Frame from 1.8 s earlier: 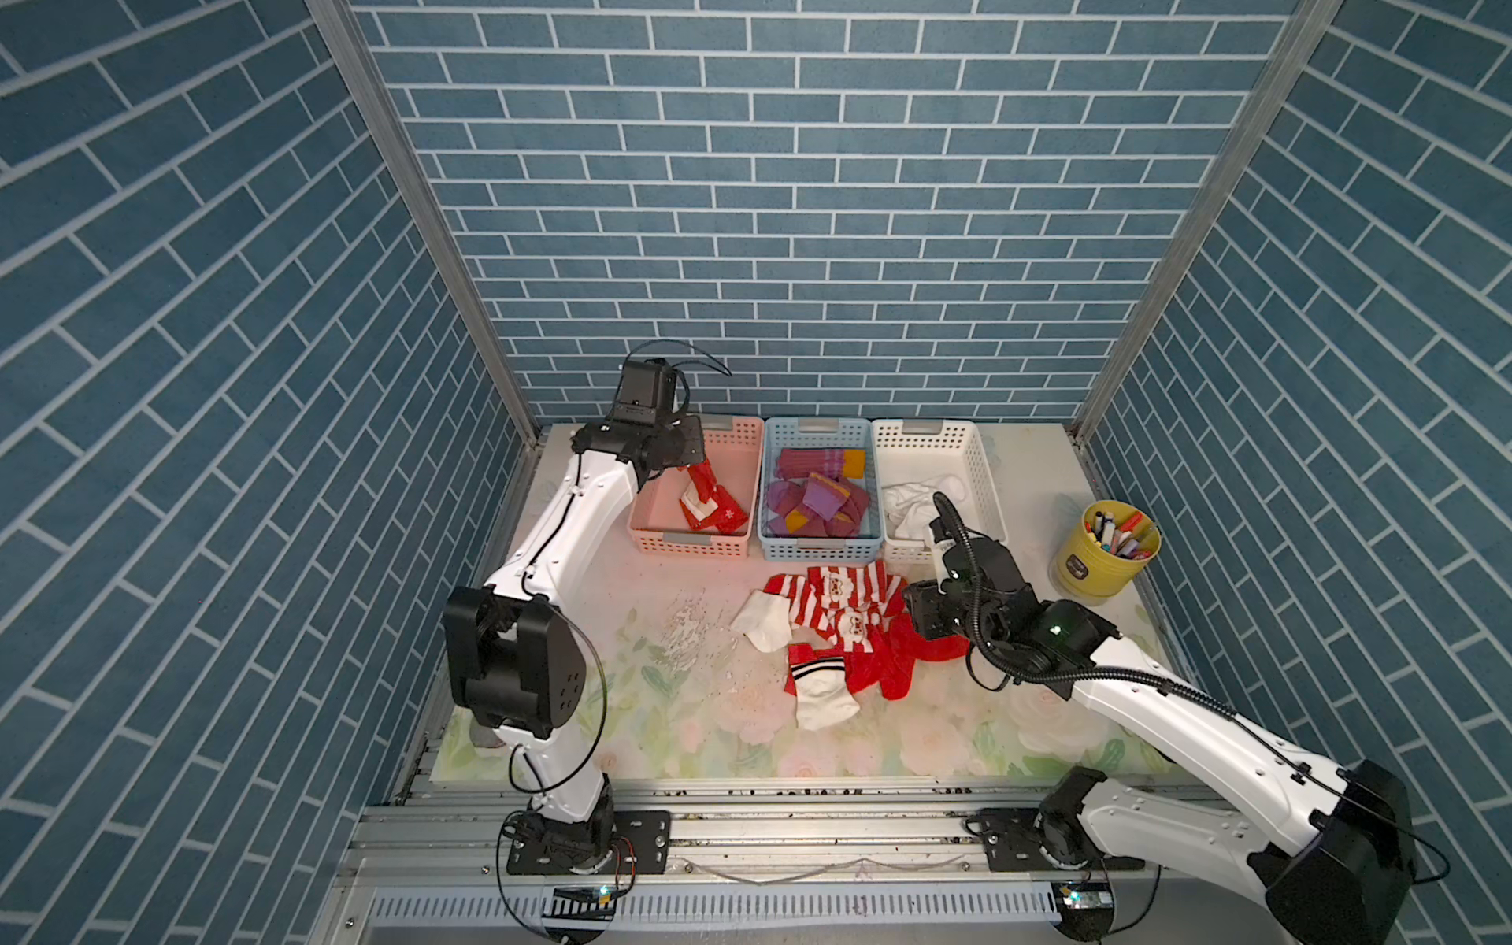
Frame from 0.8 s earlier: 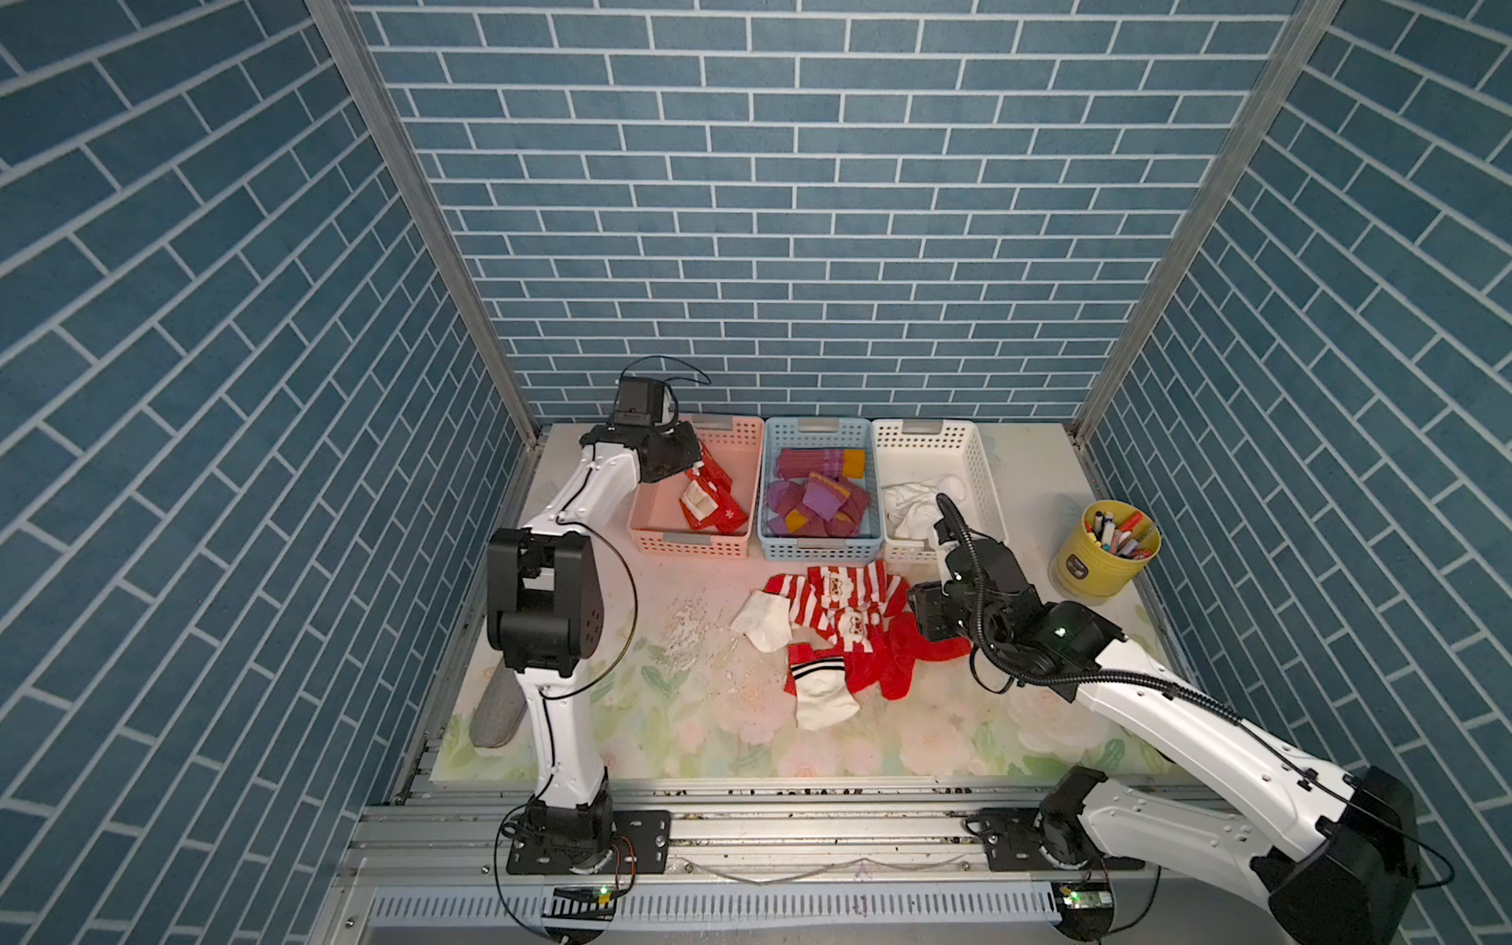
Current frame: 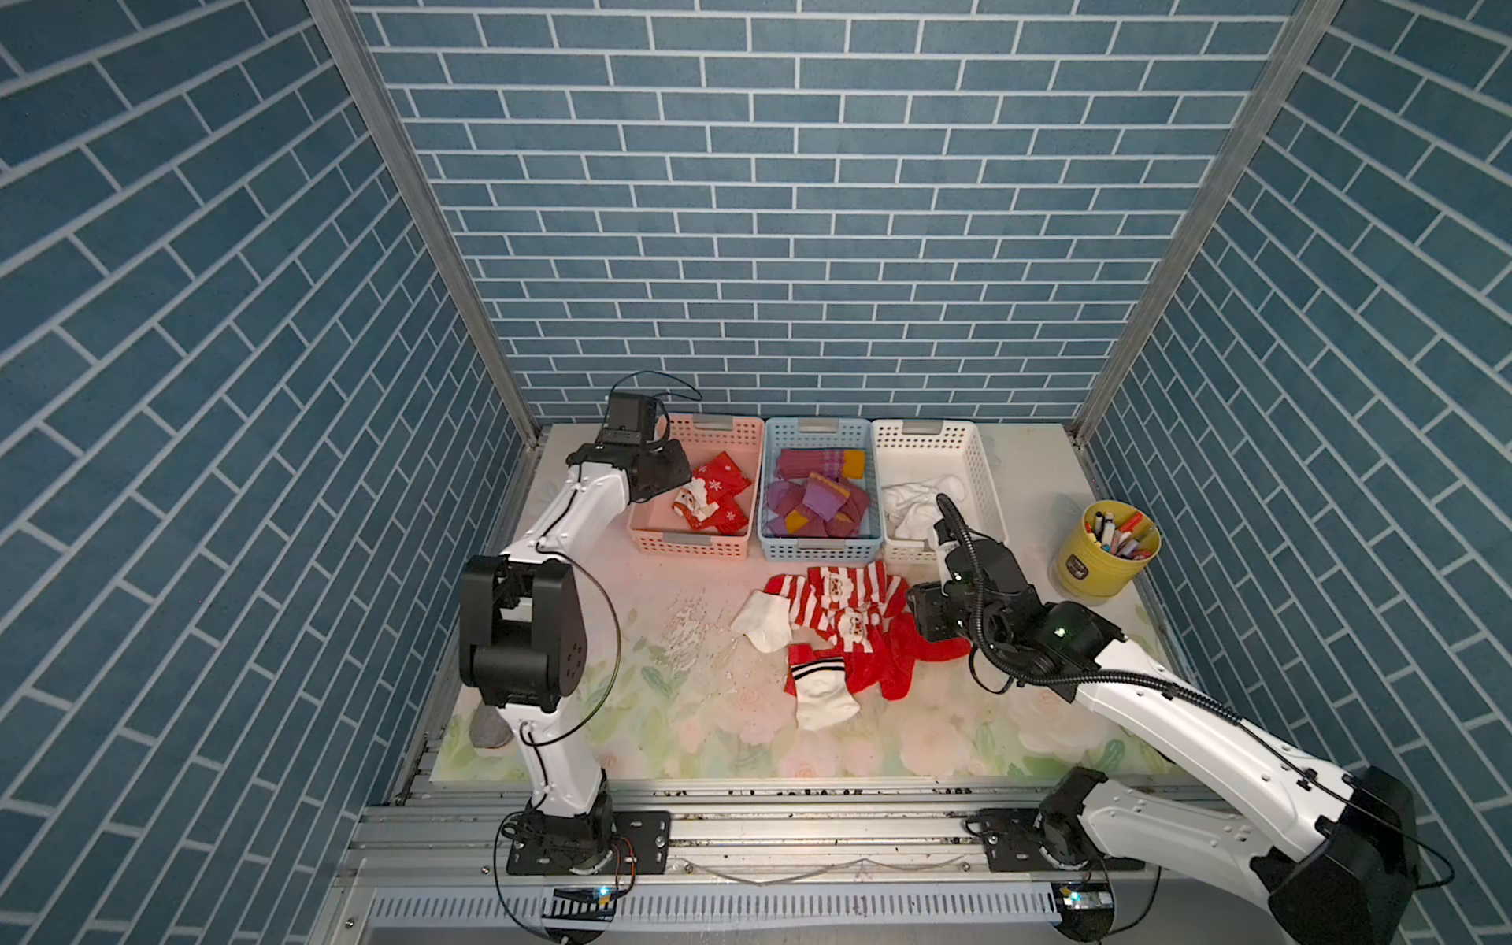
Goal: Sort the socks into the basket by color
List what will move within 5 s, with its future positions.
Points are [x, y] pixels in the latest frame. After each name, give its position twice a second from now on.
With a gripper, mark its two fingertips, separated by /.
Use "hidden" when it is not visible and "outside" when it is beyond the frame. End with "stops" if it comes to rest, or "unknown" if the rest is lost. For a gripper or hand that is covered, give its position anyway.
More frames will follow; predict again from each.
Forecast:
white sock with black stripes: [822, 695] [822, 695] [822, 695] [822, 695] [822, 697] [834, 647] [846, 597] [887, 541] [931, 490] [941, 477] [929, 503]
left gripper: [680, 484]/[690, 468] [702, 529]/[704, 503] [725, 605]/[728, 579] [735, 619]/[737, 591] [735, 619]/[737, 591] [734, 621]/[736, 593] [733, 623]/[735, 595] [740, 631]/[742, 601] [749, 639]/[752, 608] [757, 643]/[759, 613] [766, 654]/[770, 624]
right gripper: [919, 633]/[912, 600] [914, 652]/[907, 619] [895, 678]/[886, 647] [850, 695]/[843, 669] [839, 685]/[836, 676] [850, 633]/[848, 624] [862, 581]/[860, 571] [900, 528]/[898, 519] [938, 476]/[936, 467] [943, 451]/[941, 435] [946, 482]/[940, 457]

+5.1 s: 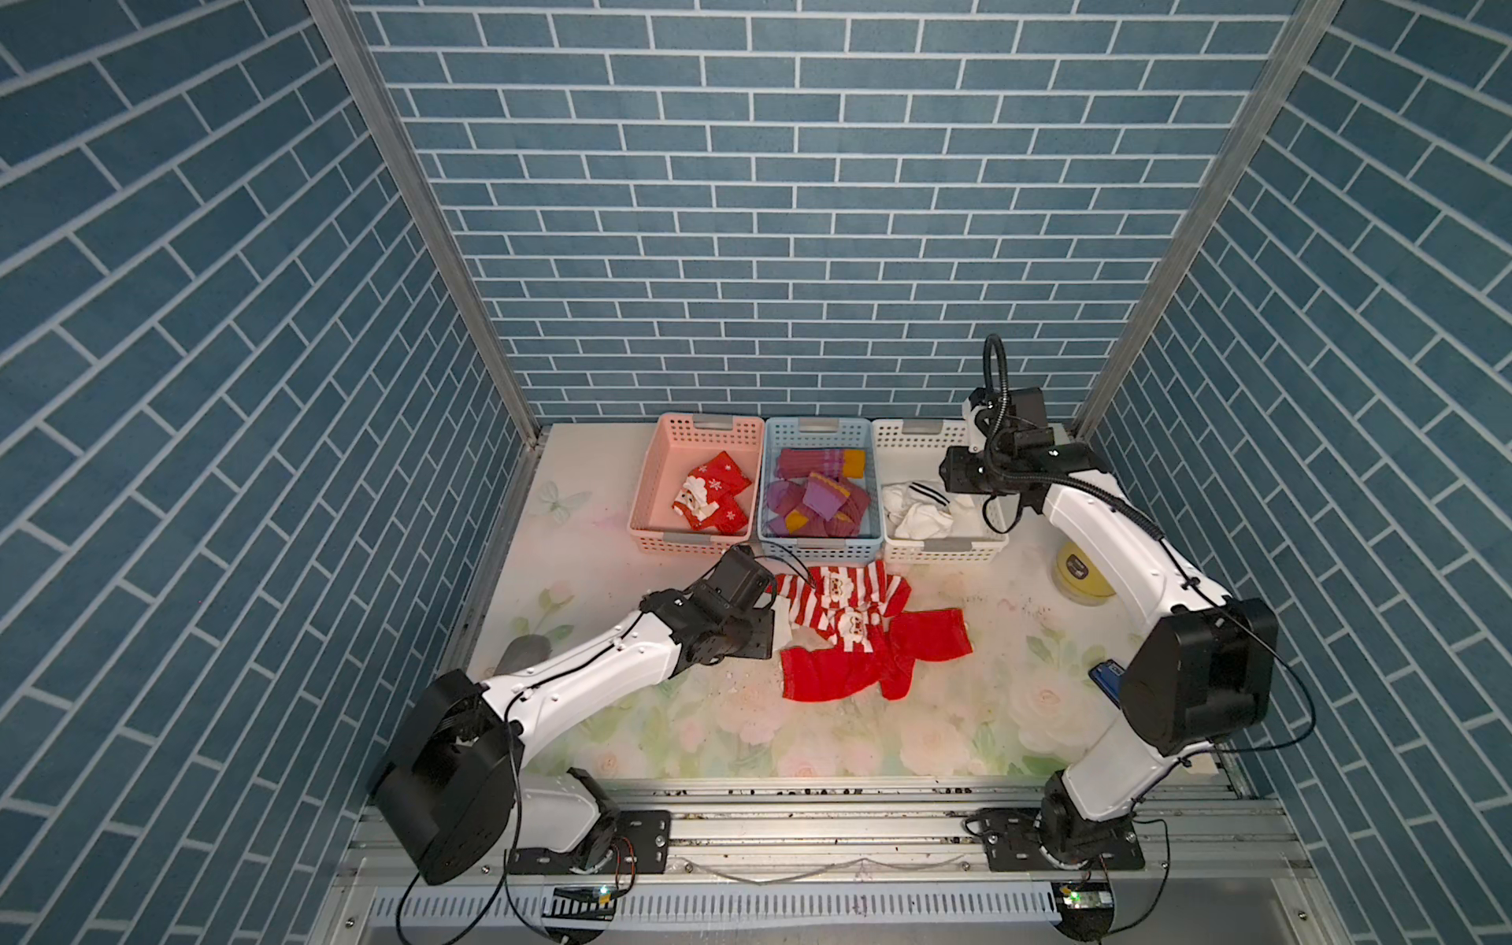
plain red sock: [834, 671] [834, 671] [834, 671] [834, 671] [835, 671] [838, 671] [856, 663] [807, 599] [762, 536] [725, 490] [695, 457]
left gripper: [768, 657]/[772, 626] [794, 678]/[801, 650] [814, 683]/[826, 658] [825, 693]/[839, 670] [827, 694]/[838, 678] [829, 693]/[837, 684] [827, 668]/[834, 661] [791, 593]/[796, 584] [752, 527]/[757, 519] [717, 478]/[724, 472] [688, 441]/[695, 435]
right gripper: [947, 489]/[940, 463] [957, 550]/[950, 522] [955, 583]/[948, 554] [954, 595]/[947, 567] [956, 595]/[949, 566] [959, 595]/[952, 565] [965, 601]/[958, 570] [968, 608]/[961, 577] [970, 612]/[963, 581] stops

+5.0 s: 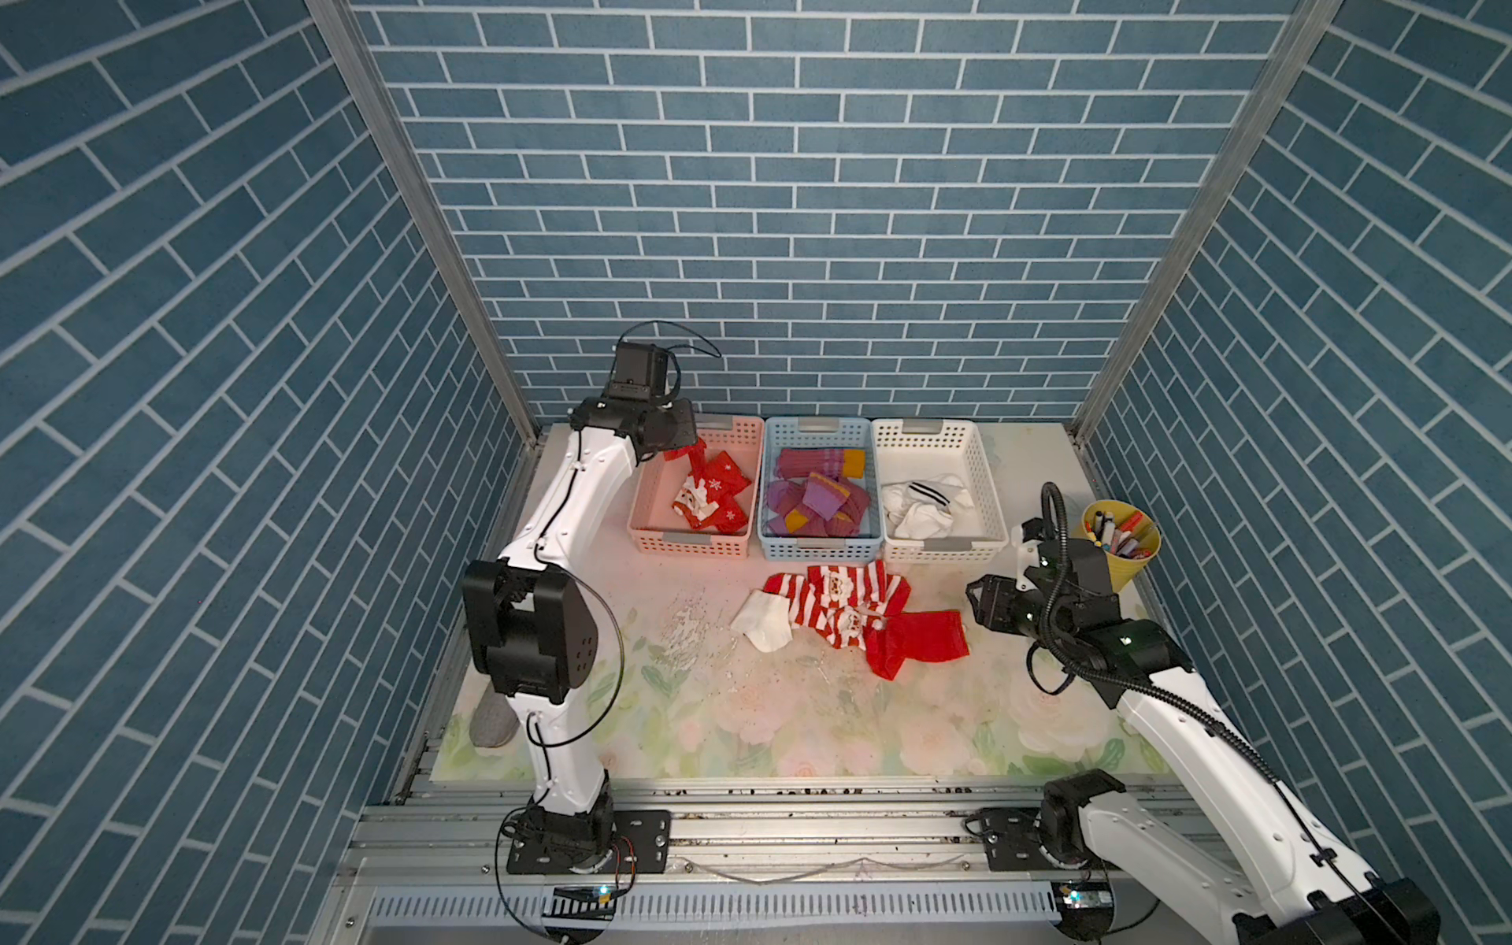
plain red sock: [695, 458] [714, 494] stops
plain red sock: [914, 640] [914, 640] [914, 640] [914, 640] [914, 640] [914, 640] [914, 640] [910, 636] [882, 568] [829, 497] [768, 466]
left gripper: [688, 442]/[695, 435] [690, 469]/[701, 452] [697, 496]/[706, 475] [721, 540]/[726, 512] [732, 579]/[735, 551] [732, 581]/[733, 553] [730, 585]/[732, 557] [722, 584]/[724, 556] [708, 600]/[711, 572] [696, 622]/[699, 594] [694, 631]/[699, 602]
right gripper: [976, 619]/[969, 588] [975, 620]/[968, 589] [970, 624]/[962, 594] [949, 640]/[940, 609] [911, 663]/[906, 633] [899, 655]/[895, 627] [896, 650]/[893, 634] [904, 633]/[901, 623] [887, 564]/[885, 554] [842, 491]/[840, 482] [785, 453]/[783, 443]

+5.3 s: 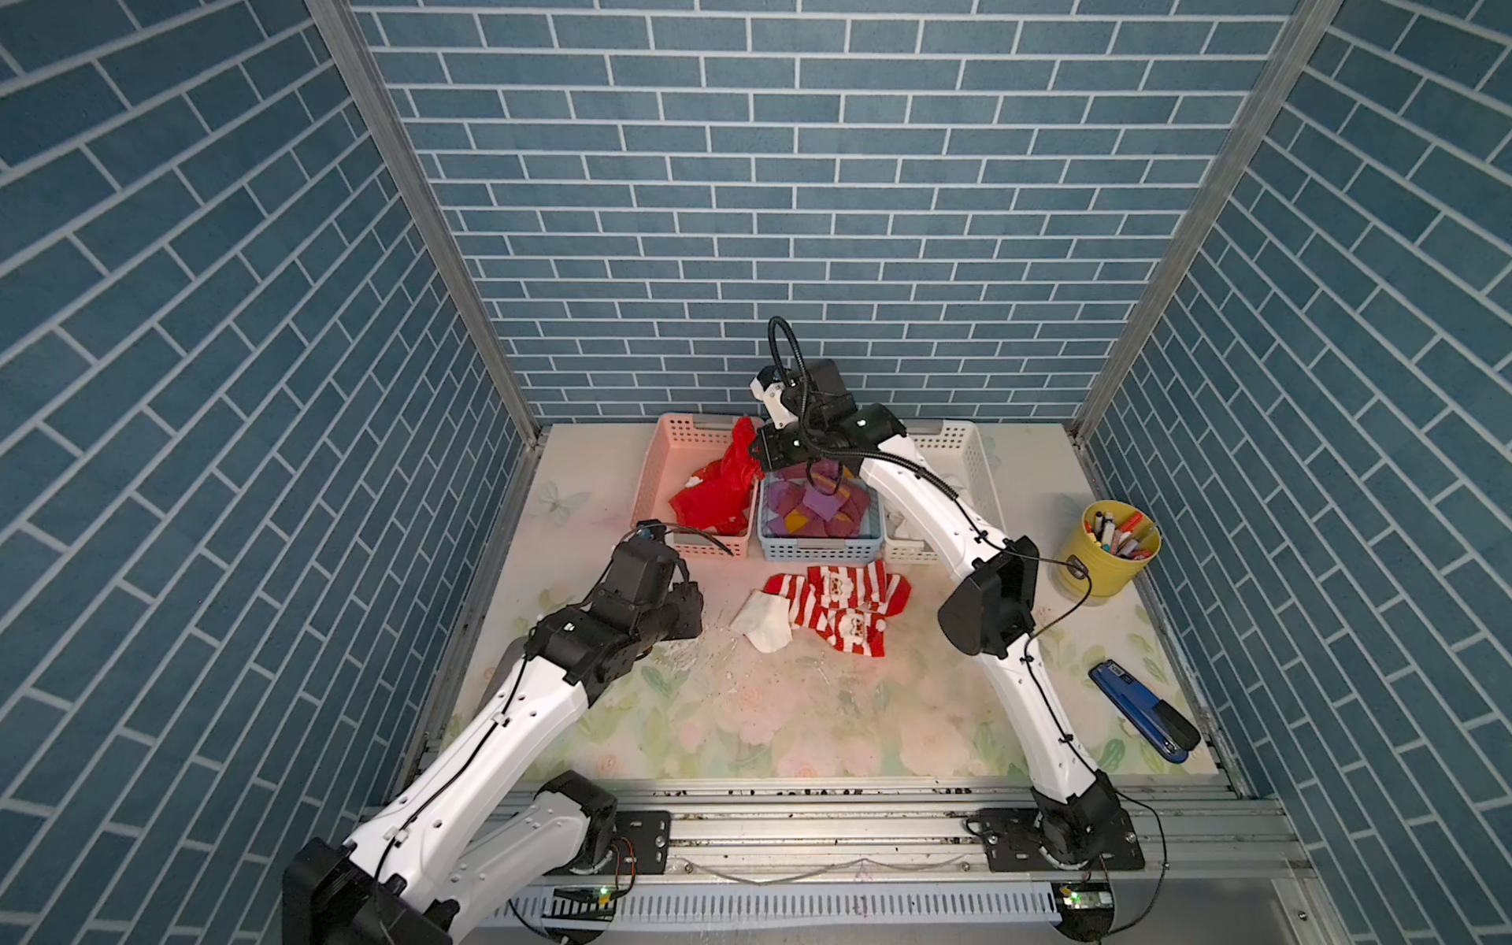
plain red sock: [735, 463] [711, 491] stops
plain white sock: [763, 621] [763, 621] [763, 621] [763, 621] [763, 621] [763, 621] [763, 624] [763, 626] [763, 626] [772, 611] [802, 571]
left gripper: [697, 633]/[702, 605] [699, 636]/[704, 607] [699, 636]/[704, 607] [717, 637]/[722, 609] [747, 647]/[754, 619] [775, 647]/[782, 619] [774, 646]/[783, 622] [772, 645]/[784, 626] [772, 640]/[780, 633] [783, 615]/[790, 608] [812, 569]/[819, 562]
right gripper: [756, 447]/[754, 437] [725, 477]/[723, 468] [721, 484]/[714, 465] [758, 500]/[751, 479] [827, 555]/[817, 529] [898, 593]/[891, 562] [907, 596]/[900, 565] [914, 598]/[907, 567] [924, 600]/[914, 567] [936, 605]/[928, 572] [952, 613]/[945, 578]

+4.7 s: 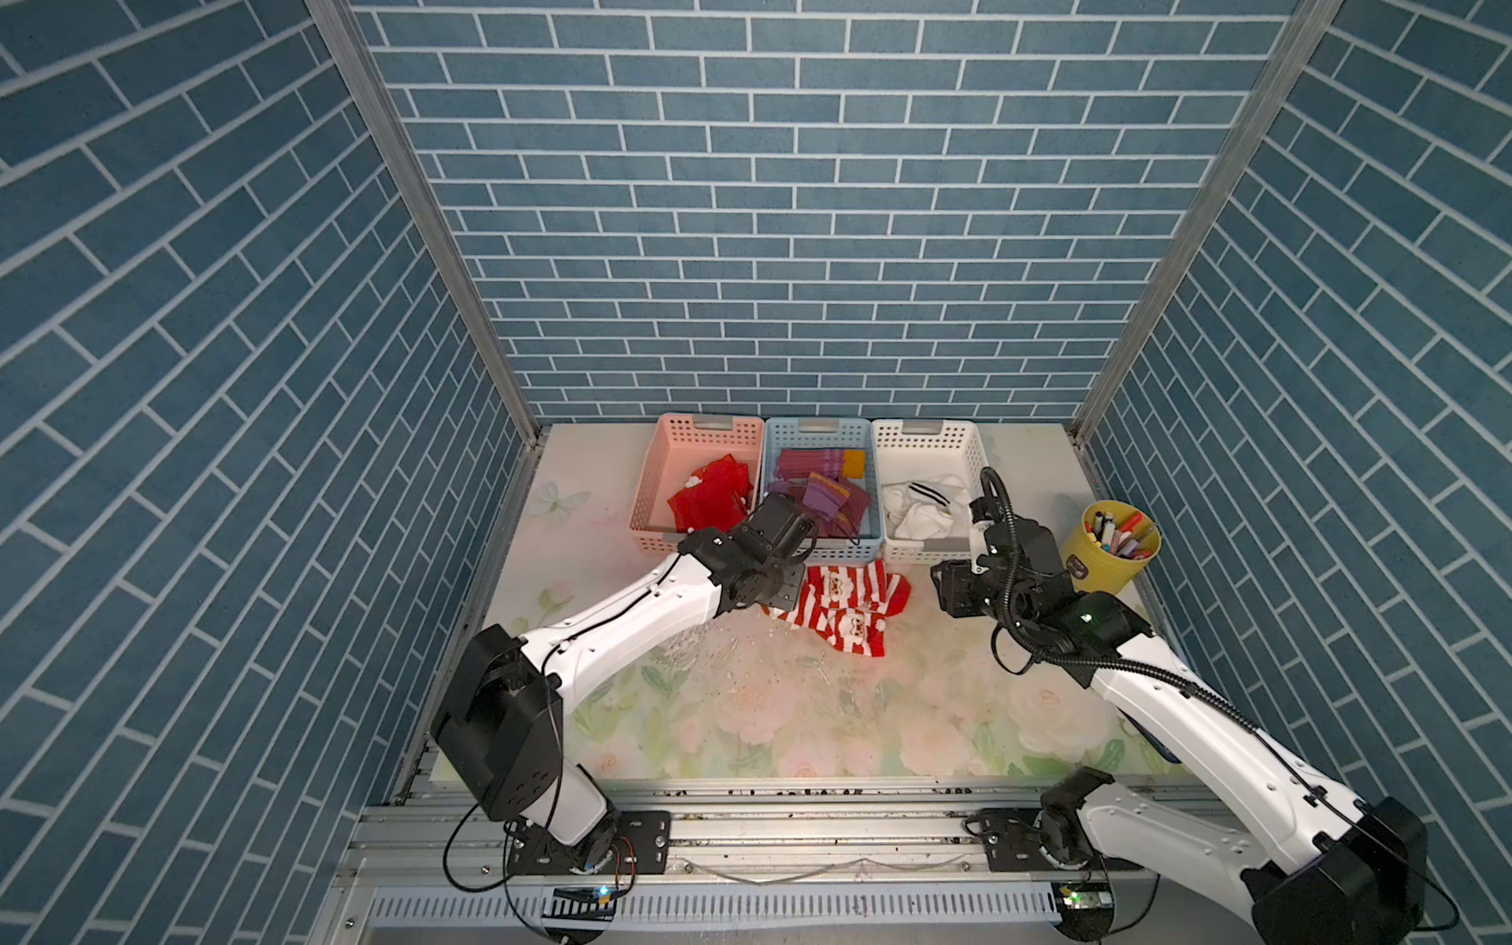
plain white sock: [775, 605] [820, 548] hidden [914, 494] [926, 498] stops
left gripper: [787, 605]/[794, 598] [829, 546]/[836, 539] [881, 498]/[888, 491] [911, 491]/[918, 484] [922, 495]/[935, 482] [914, 498]/[933, 484] [862, 491]/[881, 475] [784, 534]/[801, 513] [750, 582]/[760, 556] [737, 589]/[744, 560] [734, 593]/[739, 565]
right gripper: [940, 607]/[933, 574] [959, 617]/[952, 581] [976, 628]/[969, 591] [982, 632]/[975, 595] [985, 635]/[978, 599] [983, 636]/[976, 600] [954, 636]/[947, 602] [907, 636]/[900, 605] [849, 633]/[841, 603] [822, 638]/[815, 610] [824, 639]/[820, 620]

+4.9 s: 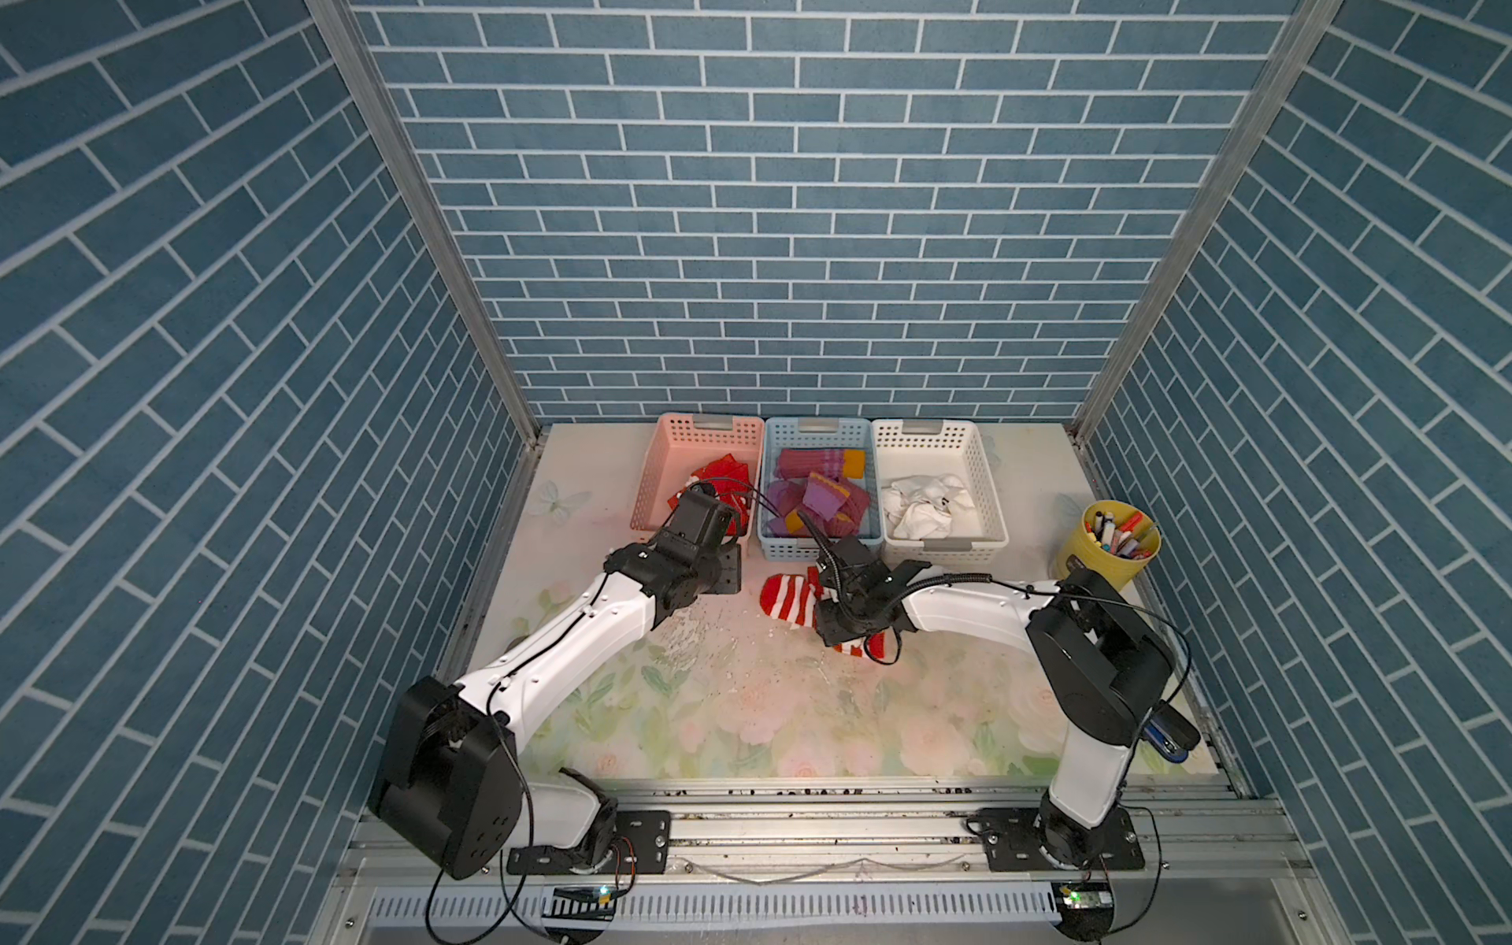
red and white striped sock: [822, 617] [820, 617] [813, 605] [794, 565] [742, 498] [699, 454] [697, 468] [710, 461] [716, 472] stops
left gripper: [735, 593]/[740, 565] [730, 593]/[735, 565] [718, 600]/[723, 572] [714, 605]/[718, 576] [706, 614]/[711, 586] [695, 624]/[699, 595] [690, 631]/[695, 602] [691, 631]/[697, 602] [695, 631]/[701, 602] [708, 629]/[714, 601] [738, 633]/[746, 604]
right gripper: [824, 640]/[820, 619] [824, 633]/[822, 624] [820, 617]/[817, 607] [810, 581]/[808, 572] [765, 517]/[763, 508] [718, 475]/[716, 465] [711, 487]/[709, 477] [724, 483]/[721, 464] [728, 489]/[724, 467] [748, 497]/[742, 472] [807, 519]/[800, 492]

